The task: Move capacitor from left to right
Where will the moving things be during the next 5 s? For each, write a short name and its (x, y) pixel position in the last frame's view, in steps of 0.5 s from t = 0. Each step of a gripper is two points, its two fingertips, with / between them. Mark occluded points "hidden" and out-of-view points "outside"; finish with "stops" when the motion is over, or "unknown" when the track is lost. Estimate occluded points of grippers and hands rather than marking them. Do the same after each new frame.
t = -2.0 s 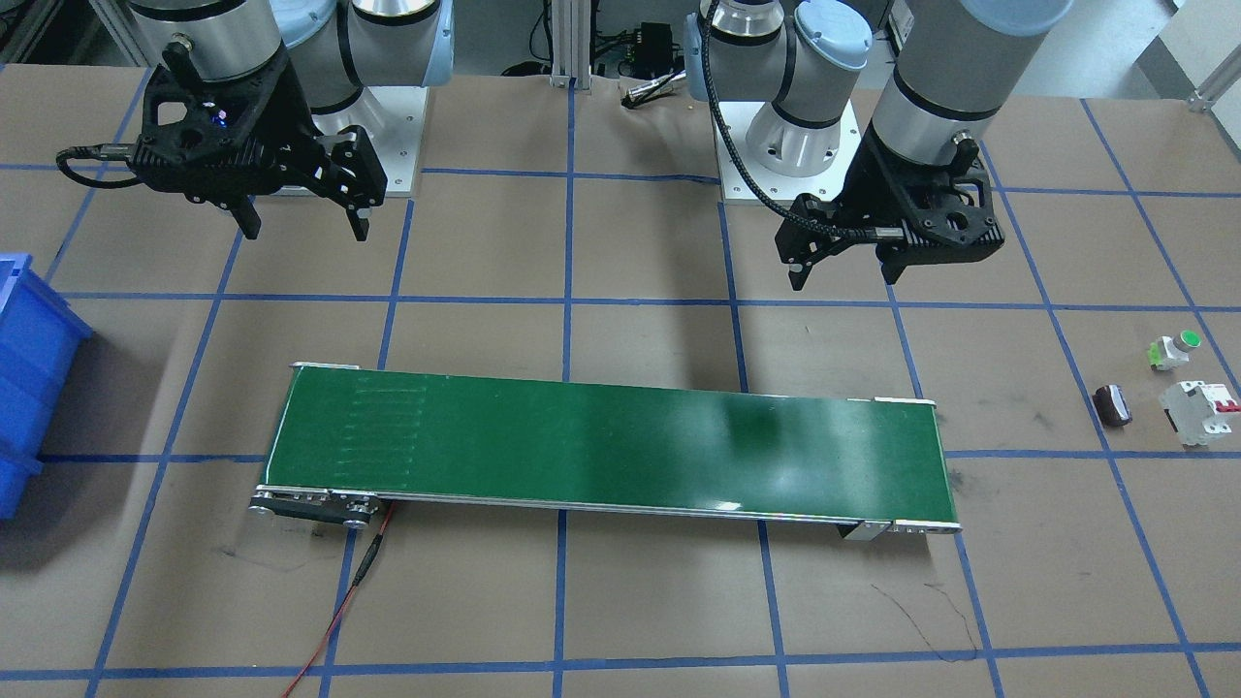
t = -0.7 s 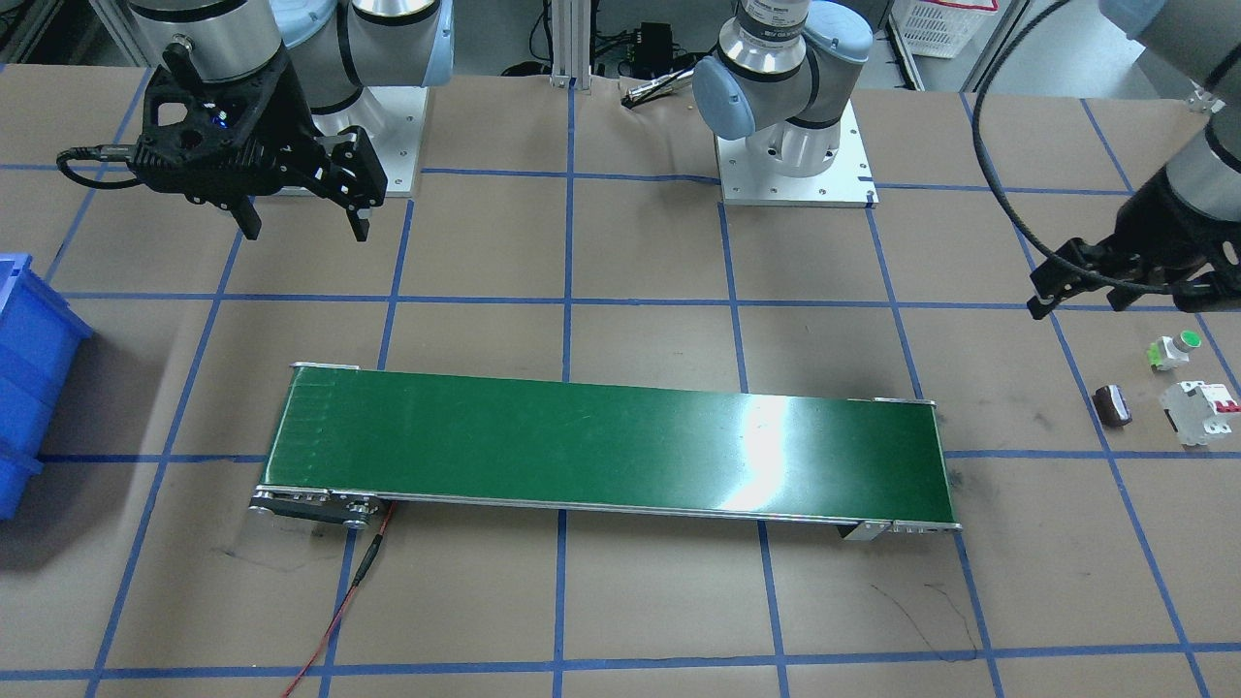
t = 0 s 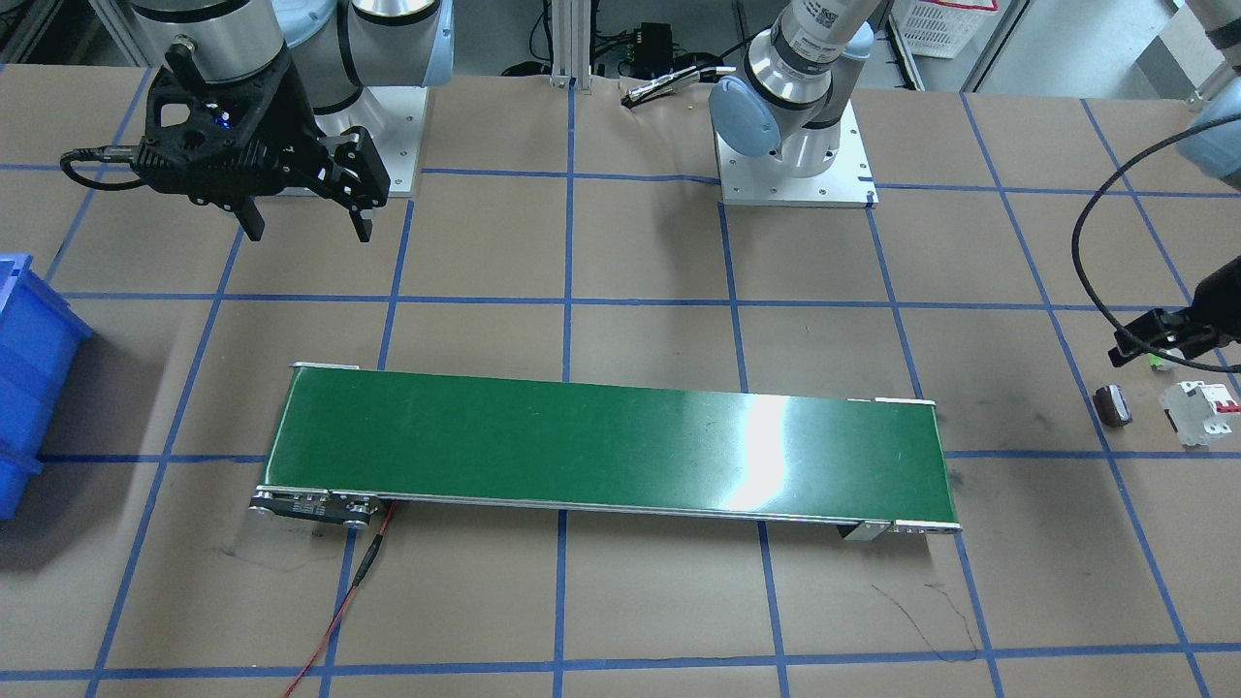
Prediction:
small dark cylindrical capacitor: (1111, 405) (1111, 405) (1111, 405) (1112, 405) (1154, 389) (1101, 412) (1021, 445) (941, 478) (898, 480) (865, 474) (832, 468)
robot's left gripper: (1179, 353)/(1113, 360) (1150, 391)/(1091, 396) (1137, 396)/(1080, 399) (1114, 399)/(1086, 400) (1148, 383)/(1125, 384) (1122, 409)/(1092, 407) (960, 456)/(931, 452) (936, 474)/(909, 468) (935, 451)/(898, 445) (960, 354)/(883, 357) (949, 258)/(866, 258)

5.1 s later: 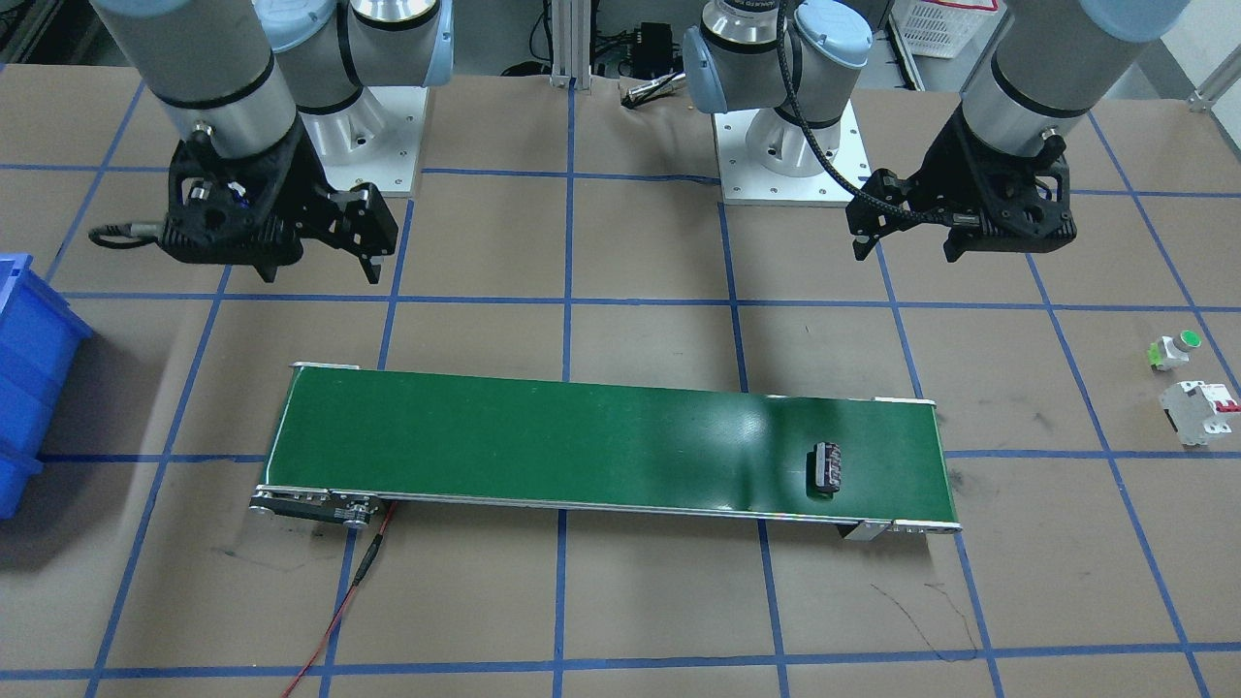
small dark cylindrical capacitor: (826, 467) (790, 466) (752, 463) (713, 459) (675, 458) (636, 456) (597, 453) (560, 451) (520, 448) (479, 448) (437, 448)
robot's left gripper: (943, 257)/(860, 255) (927, 242)/(843, 238) (922, 257)/(839, 253) (940, 258)/(855, 257) stops
robot's right gripper: (373, 276)/(278, 275) (397, 392)/(312, 392) (408, 424)/(331, 428) (399, 424)/(327, 429) (401, 423)/(329, 429) (402, 423)/(330, 429) (404, 423)/(332, 429) (404, 424)/(332, 429) (404, 424)/(333, 429) (406, 426)/(334, 431) (420, 434)/(348, 433)

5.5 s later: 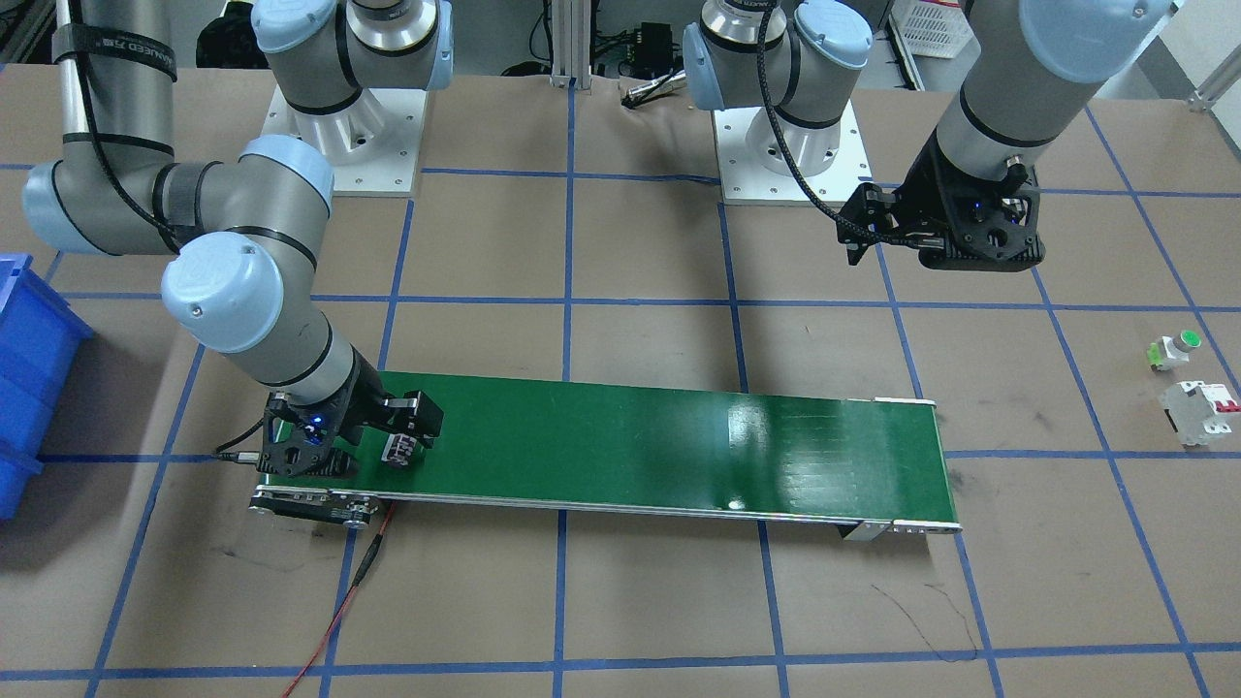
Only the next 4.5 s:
small dark cylindrical capacitor: (399, 448) (300, 434) (201, 419) (128, 409) hidden hidden hidden hidden hidden hidden
robot's left gripper: (937, 261)/(853, 259) (937, 261)/(853, 259) (937, 261)/(853, 259) (938, 261)/(853, 259) (929, 266)/(846, 263) (920, 264)/(836, 260) (910, 265)/(826, 259) stops
robot's right gripper: (429, 439)/(362, 436) (386, 441)/(346, 438) (311, 436)/(281, 433) (96, 395)/(61, 394) outside outside outside outside (50, 290)/outside (307, 262)/(202, 268)

